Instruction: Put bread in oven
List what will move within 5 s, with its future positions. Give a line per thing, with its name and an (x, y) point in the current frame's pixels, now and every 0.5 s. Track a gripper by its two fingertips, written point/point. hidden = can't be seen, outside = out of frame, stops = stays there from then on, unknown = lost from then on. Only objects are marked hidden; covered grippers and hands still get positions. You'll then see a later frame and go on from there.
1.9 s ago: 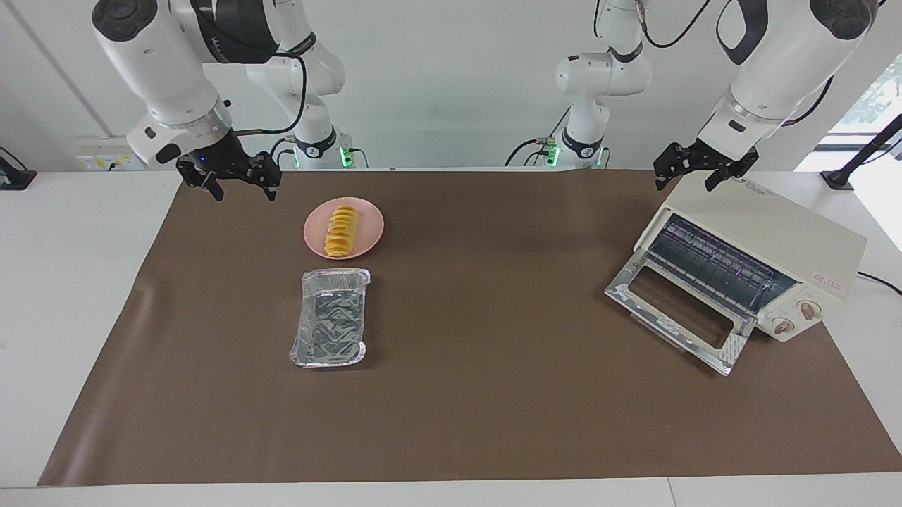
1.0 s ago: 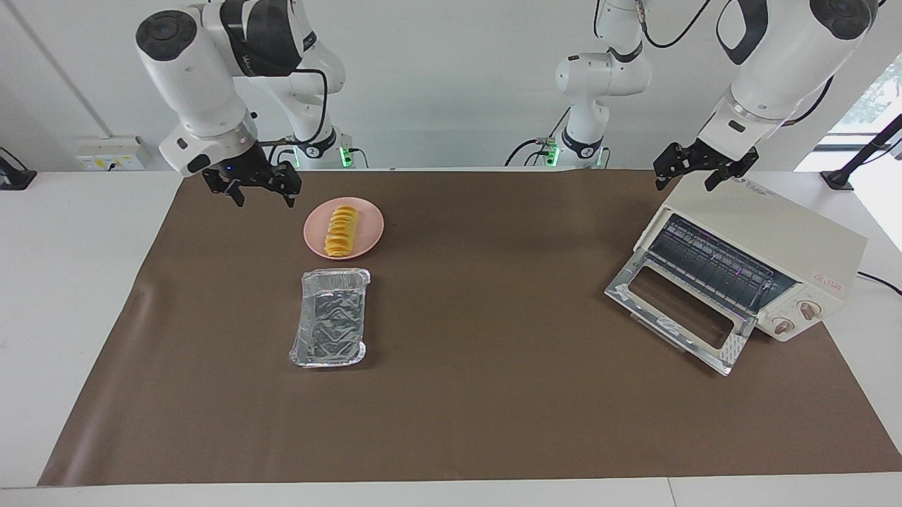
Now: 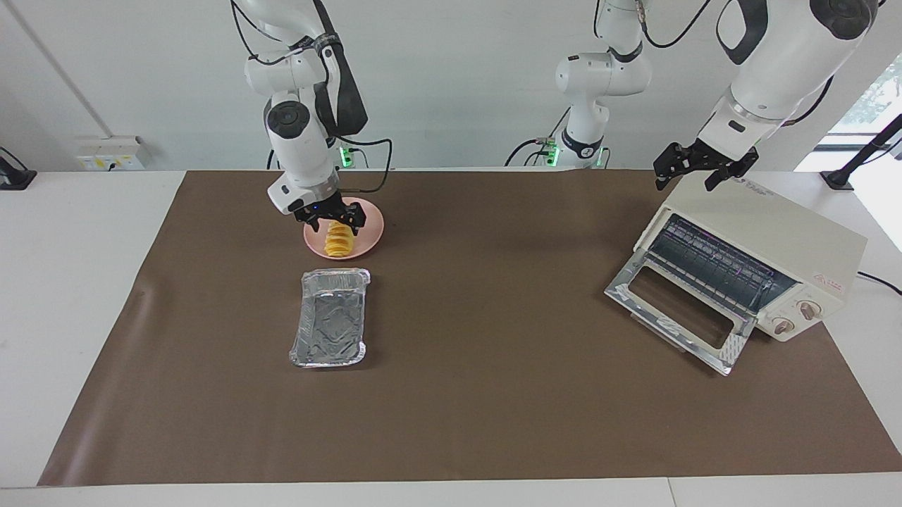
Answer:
yellow ridged bread loaf: (341, 230) (341, 230) (340, 230) (347, 229) (338, 240) (331, 289) (338, 315) (346, 326) stops
robot's right gripper: (318, 230)/(354, 233) (320, 227)/(354, 231) (331, 228)/(346, 230) (348, 226)/(351, 226) (335, 231)/(339, 231) (326, 289)/(329, 289) (334, 312)/(337, 311) (325, 316)/(347, 315) (292, 317)/(332, 316) (283, 313)/(317, 313) (301, 314)/(305, 314)

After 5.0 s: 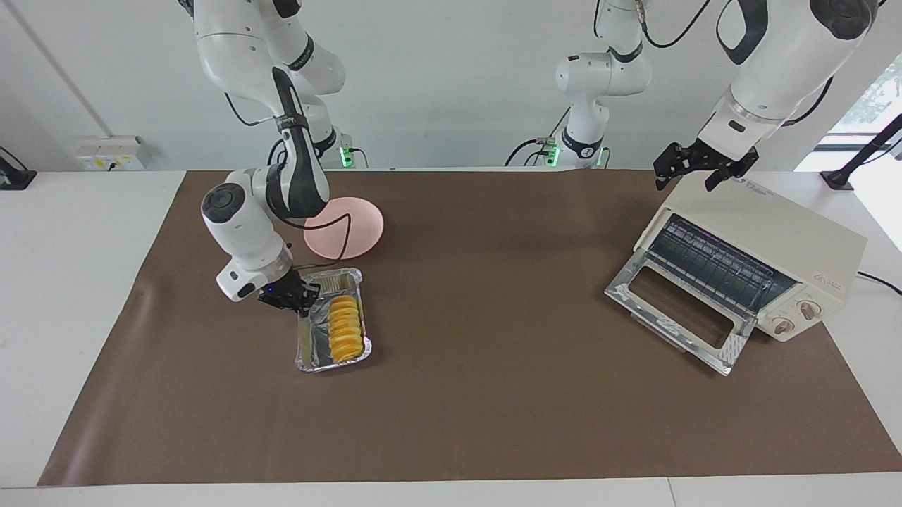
yellow ridged bread loaf: (344, 328) (404, 331) (458, 331) (490, 332) stops
aluminium foil tray: (333, 318) (391, 318) (448, 318) (482, 319) stops
robot's left gripper: (663, 187)/(709, 187) (663, 187)/(709, 187) (663, 187)/(709, 187) (663, 187)/(709, 187) (663, 187)/(709, 187) (663, 187)/(709, 187) (663, 187)/(709, 187) (663, 187)/(709, 187) (663, 187)/(709, 187) (661, 190)/(708, 191) (558, 231)/(606, 236)
robot's right gripper: (301, 314)/(305, 314) (363, 306)/(364, 306) (453, 292)/(453, 292) (454, 310)/(454, 310) (432, 305)/(462, 304) (307, 268)/(353, 267) (249, 221)/(296, 223) (212, 198)/(261, 201) stops

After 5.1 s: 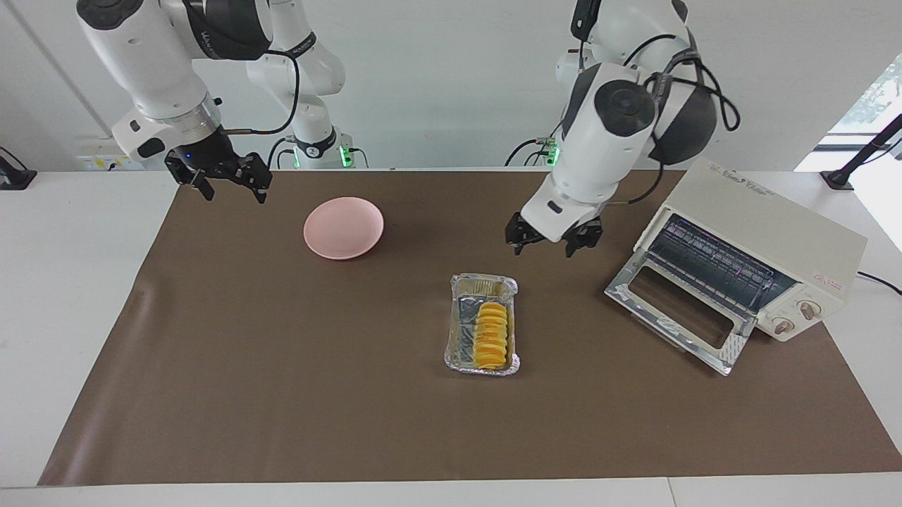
yellow ridged bread loaf: (490, 335) (490, 335) (490, 335) (490, 335) (490, 335) (489, 333) (494, 328) (540, 317) (605, 299) (659, 276) (689, 273)
aluminium foil tray: (482, 324) (482, 324) (482, 324) (482, 324) (482, 324) (481, 322) (486, 319) (531, 310) (596, 295) (652, 275) (683, 274)
robot's left gripper: (524, 249)/(571, 252) (440, 286)/(483, 282) (418, 310)/(458, 304) (425, 315)/(464, 309) (435, 316)/(458, 313) (441, 317)/(456, 315) (449, 316)/(449, 316) (499, 317)/(500, 317) (565, 311)/(565, 311) (631, 289)/(632, 288) (659, 289)/(659, 288)

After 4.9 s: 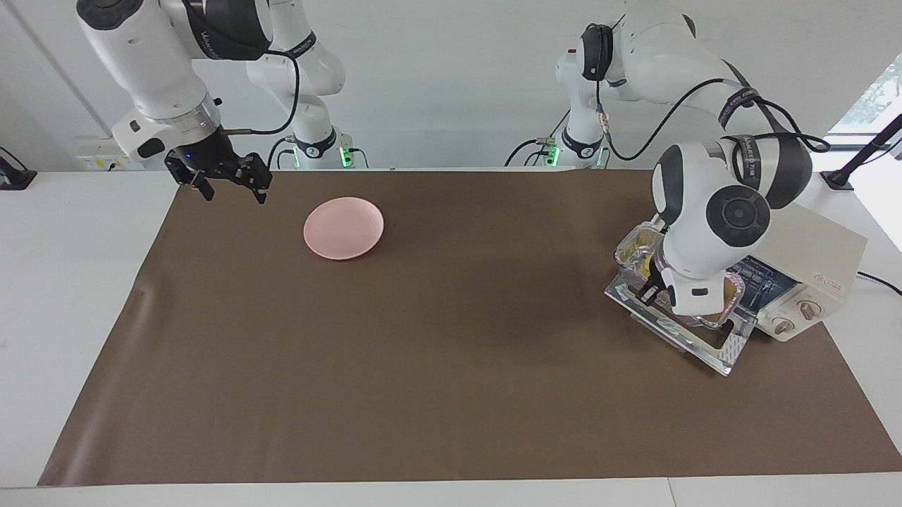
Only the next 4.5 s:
yellow ridged bread loaf: (684, 272) (703, 276) (715, 275) (716, 267) stops
aluminium foil tray: (678, 273) (698, 275) (711, 272) (711, 266) stops
robot's left gripper: (651, 289)/(651, 288) (680, 292)/(681, 292) (688, 288)/(689, 288) (690, 281)/(691, 280) (687, 275)/(688, 274) (693, 272)/(694, 271) (692, 279)/(710, 261) (692, 287)/(721, 257) (691, 222)/(732, 207) (673, 173)/(720, 171)

